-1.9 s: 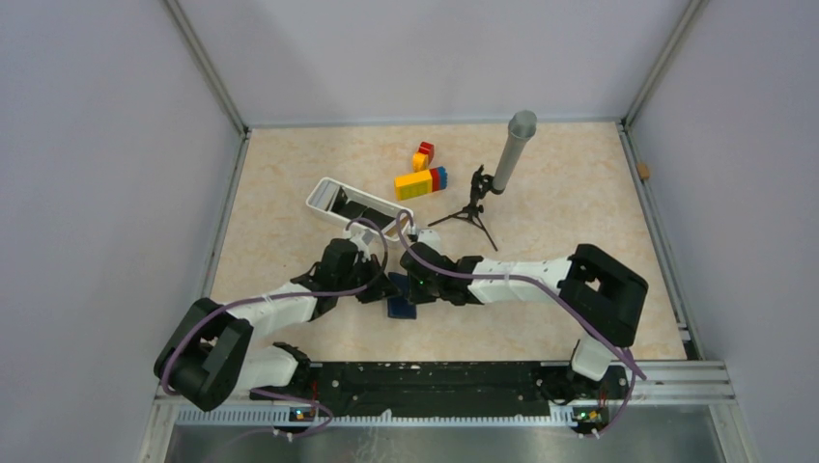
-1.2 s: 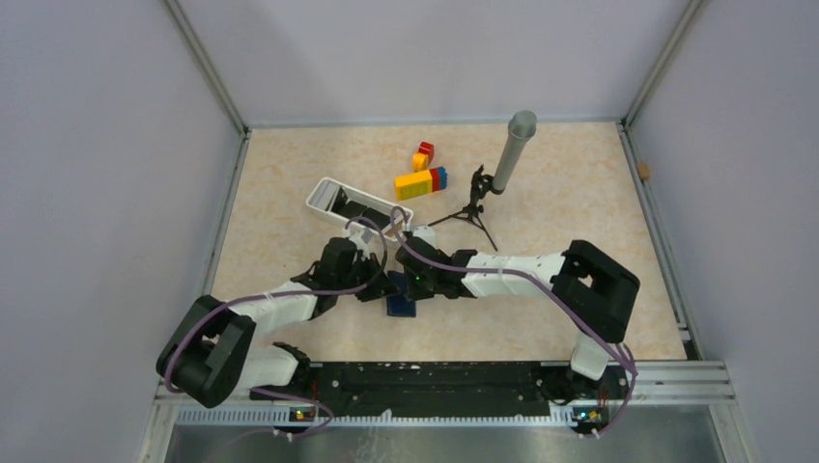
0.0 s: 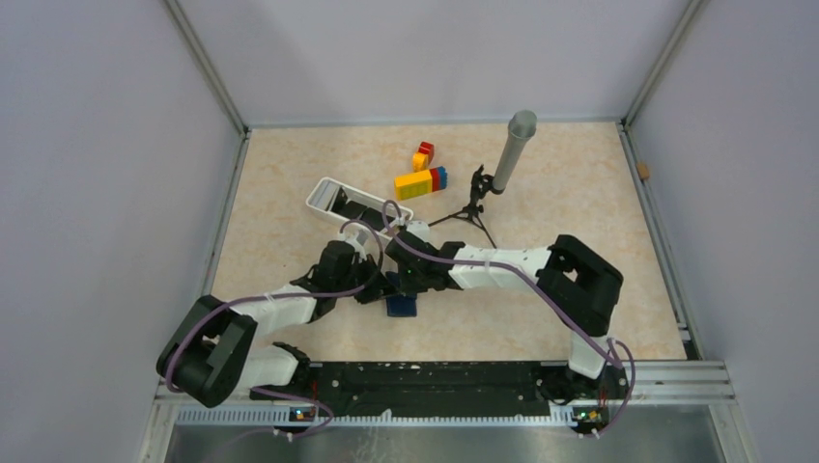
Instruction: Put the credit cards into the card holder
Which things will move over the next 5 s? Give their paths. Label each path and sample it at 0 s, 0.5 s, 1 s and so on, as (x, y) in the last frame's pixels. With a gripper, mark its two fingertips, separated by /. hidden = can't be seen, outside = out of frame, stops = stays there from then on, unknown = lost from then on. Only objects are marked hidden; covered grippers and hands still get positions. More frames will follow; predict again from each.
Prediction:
robot's right gripper: (401, 290)/(401, 290) (403, 289)/(403, 289) (405, 288)/(405, 288) (408, 289)/(408, 289) (406, 304)/(406, 304) (421, 303)/(426, 303) (413, 292)/(423, 290) (402, 290)/(412, 288) (405, 284)/(412, 282) (406, 278)/(407, 278) (416, 276)/(416, 276)

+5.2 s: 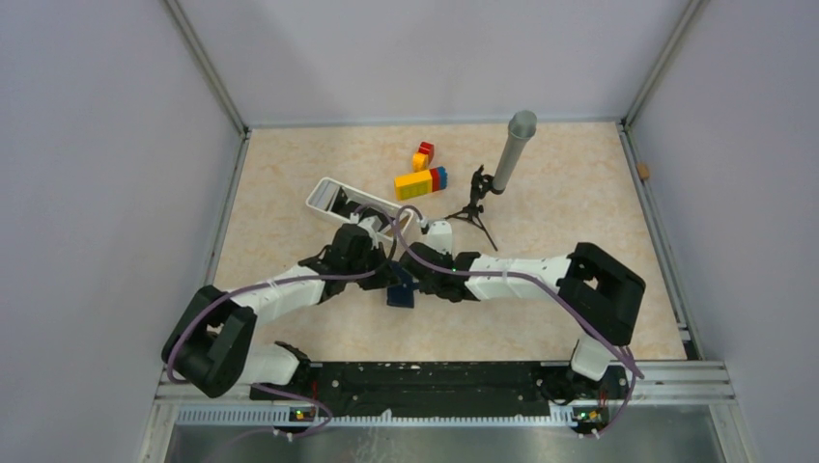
dark blue card holder: (402, 285) (414, 297) (425, 309) (430, 312) stops
robot's left gripper: (397, 282)/(397, 282) (403, 293)/(403, 293) (421, 309)/(421, 309) stops
robot's right gripper: (429, 278)/(429, 278) (430, 287)/(453, 283) (425, 287)/(439, 286) (434, 305)/(445, 304) (435, 303)/(444, 303) (442, 310)/(452, 310) (435, 307)/(447, 306) (432, 311)/(442, 310) stops

